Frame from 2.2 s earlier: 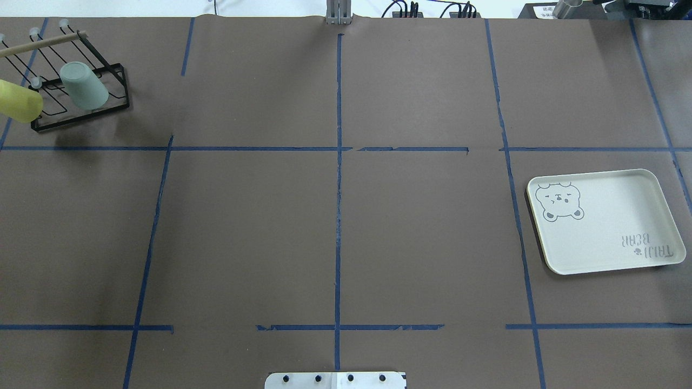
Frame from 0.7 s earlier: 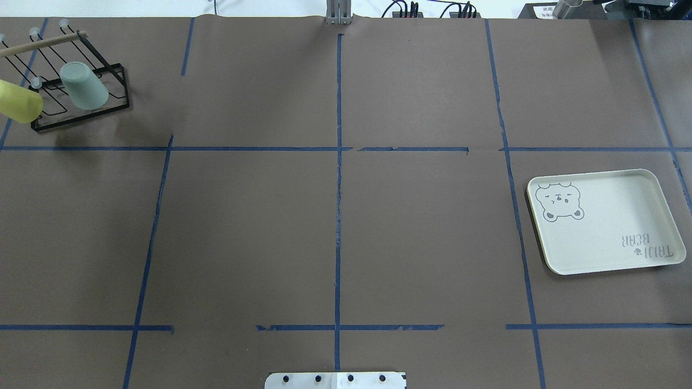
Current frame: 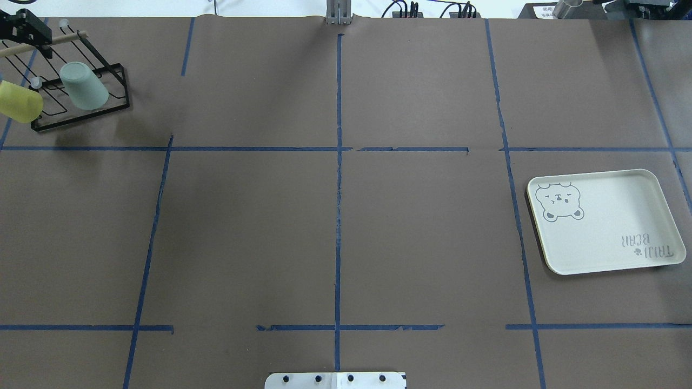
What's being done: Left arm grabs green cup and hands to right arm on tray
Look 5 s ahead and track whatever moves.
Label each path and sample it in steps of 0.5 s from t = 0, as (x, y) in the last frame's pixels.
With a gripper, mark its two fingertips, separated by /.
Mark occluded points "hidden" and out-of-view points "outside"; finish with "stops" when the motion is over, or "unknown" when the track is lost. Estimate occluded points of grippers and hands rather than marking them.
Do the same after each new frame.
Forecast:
pale green cup: (83, 85) (83, 85) (83, 85) (83, 85) (83, 85) (82, 85) (76, 82) (68, 74) (81, 71) (95, 69) (135, 72)
robot's left gripper: outside/(48, 54) (39, 62)/(85, 59) (56, 71)/(100, 67) (58, 78)/(102, 76) (57, 81)/(101, 78) (55, 80)/(98, 77) (59, 76)/(91, 74) (45, 68)/(78, 66) (21, 73)/(58, 69) (35, 63)/(71, 54) (113, 75)/(140, 57)

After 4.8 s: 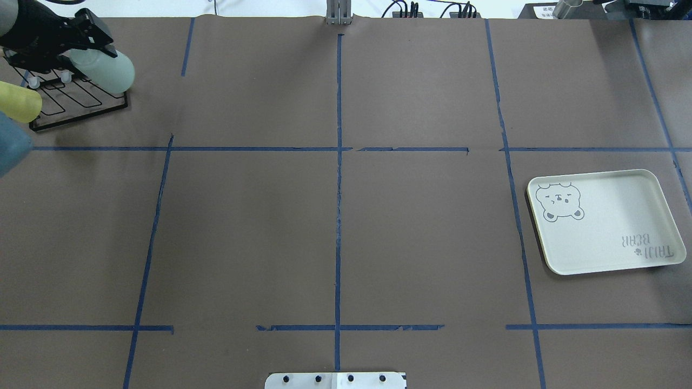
pale green cup: (102, 68) (173, 77) (230, 82) (272, 95) (308, 122) (326, 159) (342, 193) (346, 203) (357, 207) (363, 207) (365, 205)
robot's left gripper: (77, 66)/(108, 52) (151, 82)/(173, 59) (214, 90)/(228, 62) (263, 107)/(271, 74) (300, 138)/(304, 104) (324, 186)/(327, 155) (327, 206)/(327, 178) (329, 212)/(327, 185) (344, 223)/(342, 196) (352, 219)/(350, 192) (351, 218)/(349, 191)
robot's right gripper: outside (668, 112)/outside (625, 85)/(652, 93) (565, 88)/(584, 102) (488, 114)/(501, 129) (448, 148)/(456, 165) (432, 172)/(432, 192) (426, 177)/(421, 202) (411, 184)/(406, 211) (395, 195)/(391, 221) (391, 196)/(388, 221)

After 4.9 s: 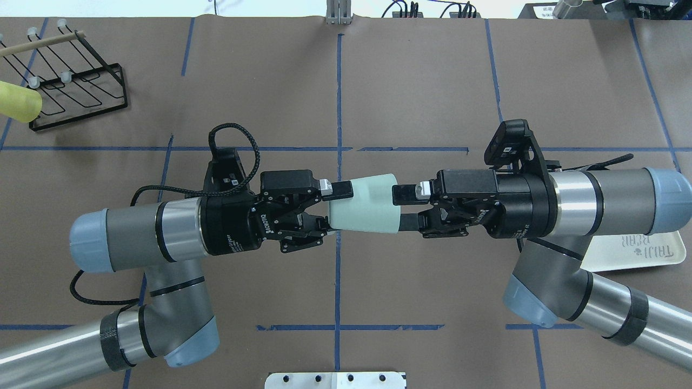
pale green cup: (365, 204) (361, 207) (361, 210) (362, 212) (362, 214) (362, 214) (364, 213) (364, 212) (365, 211) (373, 211) (399, 201)
robot's left gripper: (352, 218)/(350, 191) (347, 221)/(345, 194) (348, 224)/(346, 198) (349, 227)/(347, 201) (349, 227)/(347, 201) (349, 227)/(347, 201) (350, 227)/(347, 201) (347, 231)/(344, 197) (345, 232)/(341, 196) (342, 225)/(337, 187) (321, 180)/(313, 141)
robot's right gripper: (391, 196)/(388, 222) (389, 192)/(387, 217) (385, 187)/(382, 212) (381, 187)/(379, 210) (373, 195)/(372, 207) (371, 196)/(371, 206) (370, 199)/(370, 204) (370, 201)/(370, 202) (369, 201)/(369, 202) (375, 201)/(375, 202) (406, 193)/(406, 194)

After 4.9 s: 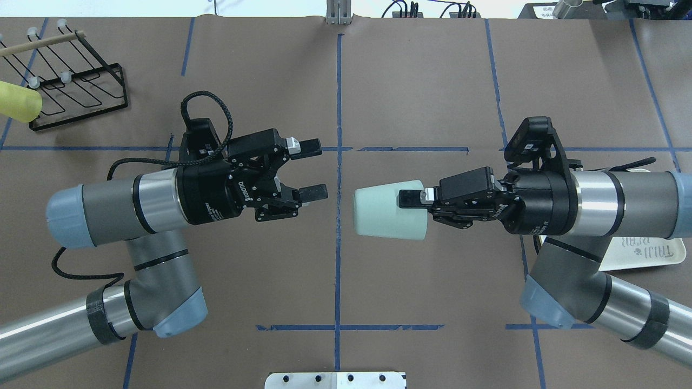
pale green cup: (391, 211) (432, 160) (472, 126) (542, 120) (595, 138) (632, 157) (626, 178) (620, 199) (613, 206) stops
robot's left gripper: (326, 190)/(319, 150) (280, 144)/(278, 106) (195, 92)/(209, 56) (84, 77)/(108, 57) outside/(29, 77) outside outside stops
robot's right gripper: (397, 199)/(397, 200) (441, 142)/(441, 143) (490, 103)/(491, 104) (537, 110)/(538, 111) (582, 131)/(584, 131) (624, 159)/(625, 159) (607, 185)/(609, 184) (602, 199)/(603, 199) (598, 205)/(599, 204) (591, 214)/(594, 214) (578, 213)/(603, 208)

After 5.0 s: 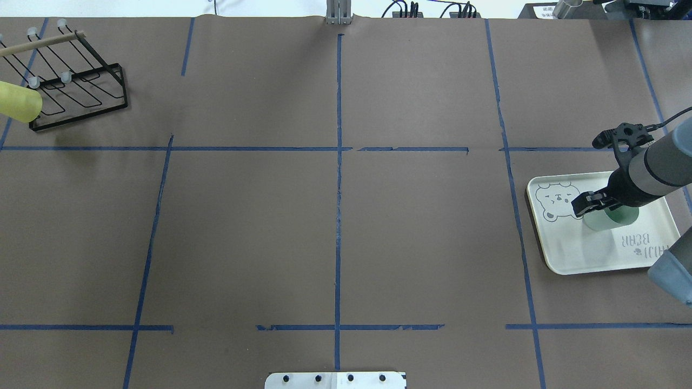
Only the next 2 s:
robot's right gripper: (577, 213)/(606, 207) (592, 197)/(635, 188) outside outside outside

